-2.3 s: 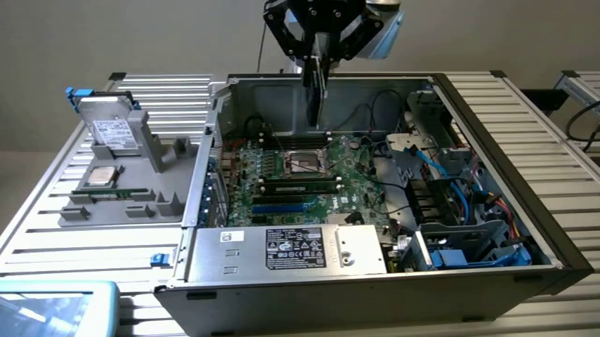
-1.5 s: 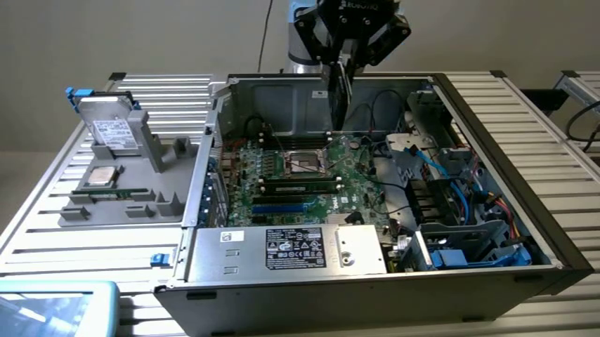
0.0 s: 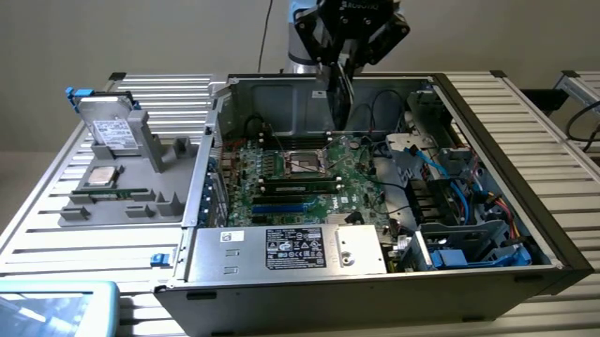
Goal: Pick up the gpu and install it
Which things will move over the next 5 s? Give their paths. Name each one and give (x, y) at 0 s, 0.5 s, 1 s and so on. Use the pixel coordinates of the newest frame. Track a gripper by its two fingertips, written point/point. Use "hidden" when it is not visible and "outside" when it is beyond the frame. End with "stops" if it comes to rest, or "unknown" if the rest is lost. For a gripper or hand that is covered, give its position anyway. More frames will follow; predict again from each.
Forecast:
graphics card with black cooler: (339, 91) (337, 91) (335, 90) (332, 90) (330, 90) (328, 90) (326, 90) stops
gripper: (342, 85)/(329, 85) (340, 85)/(327, 85) (339, 85)/(326, 85) (337, 85)/(325, 86) (336, 85)/(324, 88) (334, 87)/(323, 90) (332, 88)/(322, 92) (331, 89)/(321, 94) (330, 91)/(321, 96) (330, 93)/(322, 98) (332, 94)/(325, 100)

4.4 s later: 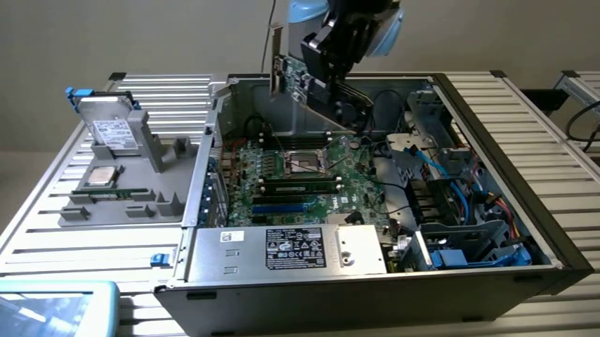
graphics card with black cooler: (322, 92) (323, 93) (324, 95) (324, 97) (324, 99) (324, 101) (324, 104) (324, 106) (324, 109) (321, 111) (316, 113)
gripper: (329, 92)/(321, 97) (331, 94)/(324, 99) (333, 95)/(327, 101) (333, 95)/(328, 102) (334, 96)/(330, 103) (333, 98)/(331, 106) (332, 100)/(331, 108) (331, 101)/(331, 109) (331, 105)/(332, 113) (332, 106)/(332, 114) (324, 109)/(324, 116)

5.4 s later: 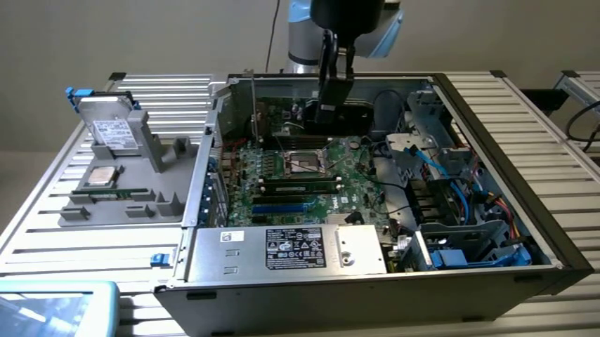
graphics card with black cooler: (314, 116) (309, 119) (304, 123) (298, 127) (296, 133) (294, 139) (292, 145) (290, 151) (290, 158) (290, 166) (289, 173)
gripper: (323, 112)/(323, 120) (318, 114)/(319, 123) (313, 117)/(314, 125) (306, 122)/(307, 130) (306, 128)/(307, 136) (306, 133)/(307, 142) (302, 136)/(302, 144) (298, 145)/(298, 154) (298, 154)/(298, 163) (298, 161)/(299, 170) (298, 167)/(298, 176)

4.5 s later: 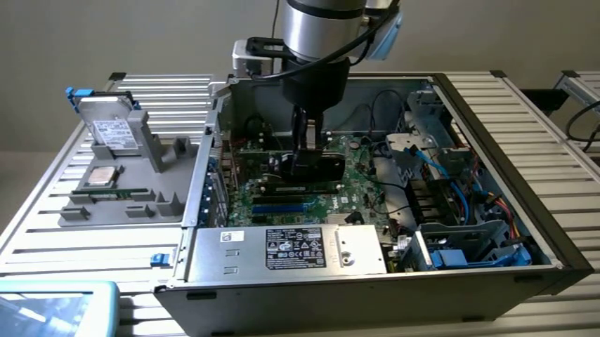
graphics card with black cooler: (290, 166) (289, 173) (288, 179) (285, 183) (283, 186) (283, 186) (283, 187) stops
gripper: (298, 161)/(299, 170) (298, 167)/(298, 176) (297, 173)/(298, 183) (296, 178)/(296, 188) (293, 181)/(293, 190) (293, 181)/(293, 190) (293, 181)/(293, 190) (292, 183)/(293, 192) (292, 185)/(293, 194) stops

